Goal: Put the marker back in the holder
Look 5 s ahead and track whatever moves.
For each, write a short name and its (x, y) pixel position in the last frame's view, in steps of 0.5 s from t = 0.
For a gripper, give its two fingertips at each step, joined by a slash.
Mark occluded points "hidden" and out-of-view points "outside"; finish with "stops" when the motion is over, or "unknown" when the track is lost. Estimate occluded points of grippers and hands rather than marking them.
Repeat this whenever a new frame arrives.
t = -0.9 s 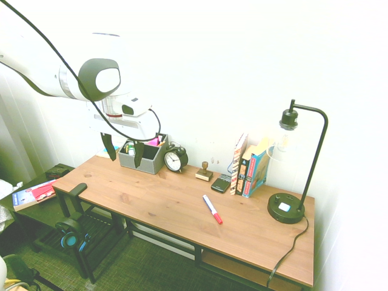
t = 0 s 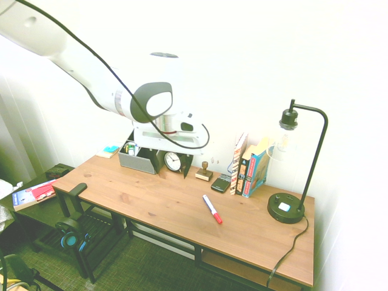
white marker with red cap: (212, 209) (212, 209) (212, 209) (212, 209) (212, 209) (211, 211) (199, 200) (174, 171) (141, 149) (118, 137) (126, 137)
gripper: (184, 175)/(159, 170) (205, 190)/(180, 186) (213, 206)/(188, 208) (220, 209)/(197, 212) (224, 211)/(201, 213) (220, 215)/(205, 215) (214, 214)/(208, 214) (197, 182)/(195, 182) (128, 146)/(126, 145) (112, 135)/(112, 134) (123, 137)/(123, 135)

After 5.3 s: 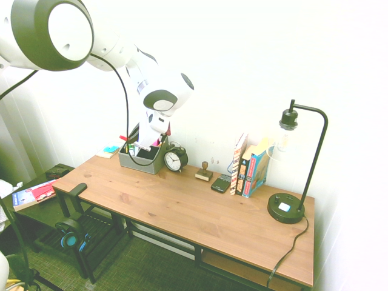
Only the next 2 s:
white marker with red cap: (135, 143) (138, 144) (140, 147) (140, 152) (141, 156)
gripper: (130, 141)/(130, 140) (136, 140)/(136, 139) (135, 144)/(135, 143) (135, 146)/(136, 140) (138, 136)/(131, 127)

